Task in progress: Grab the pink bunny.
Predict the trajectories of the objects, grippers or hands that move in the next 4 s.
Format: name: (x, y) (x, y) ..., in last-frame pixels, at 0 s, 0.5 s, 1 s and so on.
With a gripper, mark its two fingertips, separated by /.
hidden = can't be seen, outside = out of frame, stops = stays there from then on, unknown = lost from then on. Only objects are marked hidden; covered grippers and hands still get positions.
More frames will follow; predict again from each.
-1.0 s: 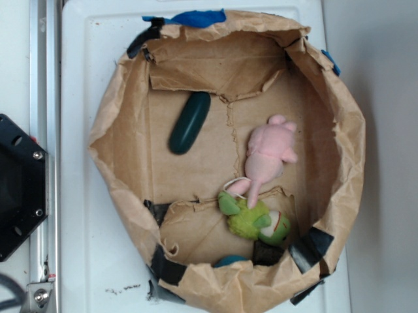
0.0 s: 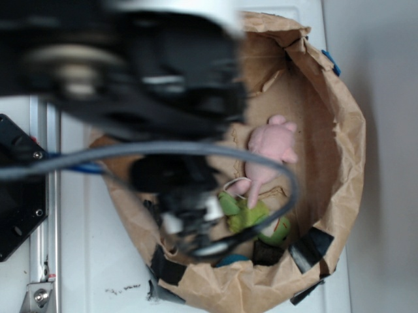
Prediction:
pink plush bunny: (267, 156) (267, 156) (267, 156) (267, 156) (268, 157) (269, 158) (265, 160) (245, 162) (222, 164)
green plush frog: (254, 220) (254, 220) (254, 220) (254, 220) (254, 221) (255, 222) (247, 226) (241, 228) (241, 228)
robot's right gripper: (152, 120)/(178, 207) (213, 111)/(269, 164) (215, 111)/(271, 164) (218, 118)/(268, 163) (232, 142)/(270, 187) (240, 160)/(278, 203) (247, 185)/(279, 224) (227, 191)/(242, 213) (185, 176)/(190, 195)

